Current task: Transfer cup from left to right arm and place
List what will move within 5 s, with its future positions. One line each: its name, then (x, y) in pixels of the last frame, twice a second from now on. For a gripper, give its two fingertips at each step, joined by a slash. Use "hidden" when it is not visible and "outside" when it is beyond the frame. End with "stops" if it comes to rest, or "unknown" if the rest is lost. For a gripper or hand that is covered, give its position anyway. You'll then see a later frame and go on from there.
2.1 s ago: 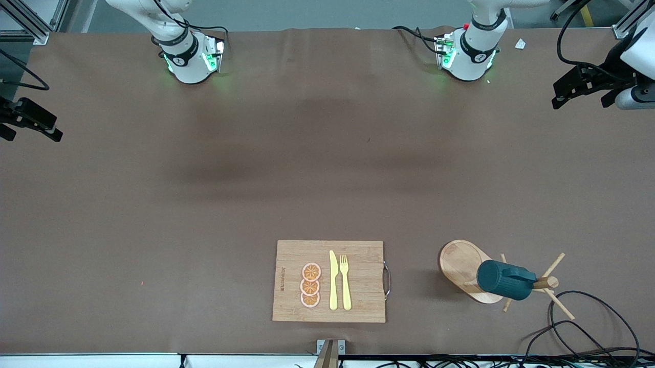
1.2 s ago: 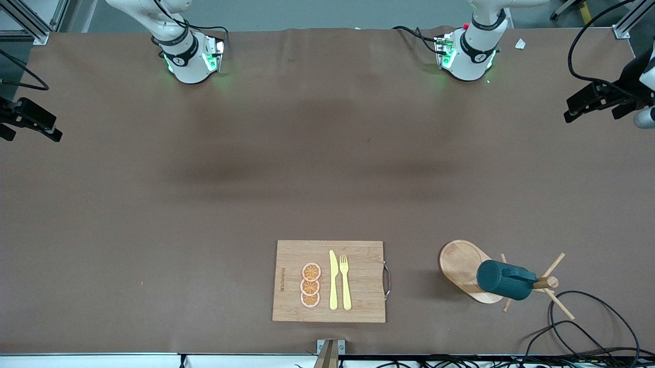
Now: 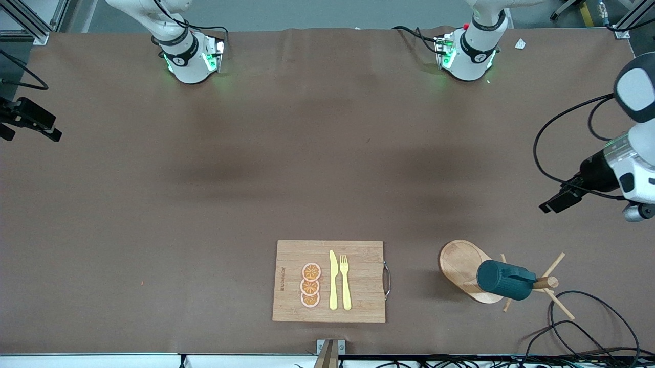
dark teal cup: (506, 280) (506, 280) (506, 280) (506, 280) (506, 280) (505, 281) (504, 282) (498, 280) (473, 270) (447, 260) (395, 241)
robot's left gripper: (543, 210)/(562, 190) (525, 239)/(534, 215) (527, 273)/(530, 246) (526, 289)/(521, 258) (520, 296)/(514, 264) (513, 299)/(505, 266) (508, 298)/(501, 267) (508, 297)/(501, 269) (511, 295)/(505, 266) (469, 280)/(474, 253) (380, 246)/(398, 226)

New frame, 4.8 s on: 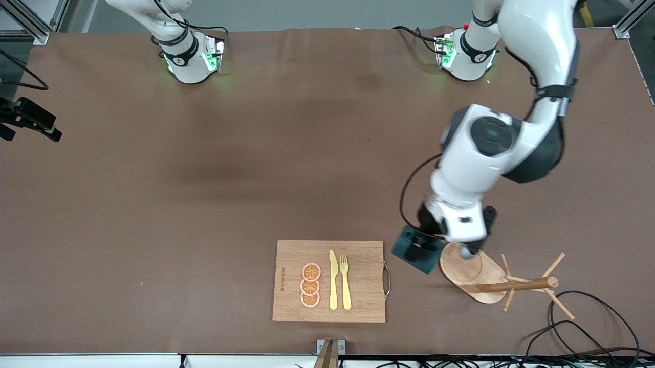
dark teal cup: (418, 249) (361, 228) (326, 208) (321, 193) (317, 189) stops
robot's left gripper: (408, 258)/(422, 235) (338, 226)/(361, 212) (311, 206)/(335, 197) (307, 194)/(329, 187) (300, 187)/(326, 180) (294, 158)/(319, 149) (298, 134)/(323, 118) (363, 176)/(388, 151) (476, 229)/(504, 203) (541, 225)/(577, 206) (553, 186)/(595, 175)
robot's right gripper: (14, 137)/(58, 138) (14, 137)/(58, 138) (14, 137)/(57, 138) (14, 141)/(56, 142) (16, 142)/(58, 144) (24, 143)/(65, 144) (60, 173)/(96, 173) (129, 198)/(160, 195) (211, 197)/(240, 195) (273, 195)/(300, 192) (288, 193)/(314, 190)

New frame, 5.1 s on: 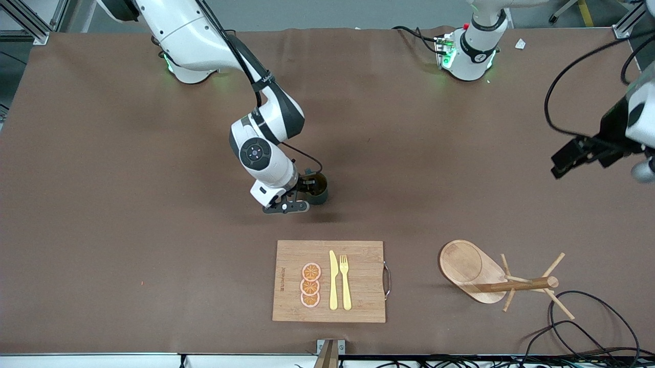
dark teal cup: (315, 188) (311, 194) (253, 221) (201, 229) (153, 237) stops
robot's left gripper: (556, 175)/(599, 165) (565, 120)/(612, 115) (549, 101)/(593, 98) (543, 116)/(586, 114) (536, 120)/(579, 119) (535, 120)/(579, 119) (551, 119)/(596, 117) (552, 114)/(597, 113) (552, 114)/(597, 114) (561, 116)/(607, 115) (562, 116)/(608, 115)
robot's right gripper: (291, 193)/(313, 190) (302, 194)/(304, 193) (235, 228)/(236, 228) (152, 248)/(153, 247) (142, 249)/(143, 247) (137, 247)/(139, 246) (129, 258)/(143, 243) (97, 248)/(128, 233) (63, 202)/(98, 197) (20, 157)/(62, 153) (20, 129)/(62, 129)

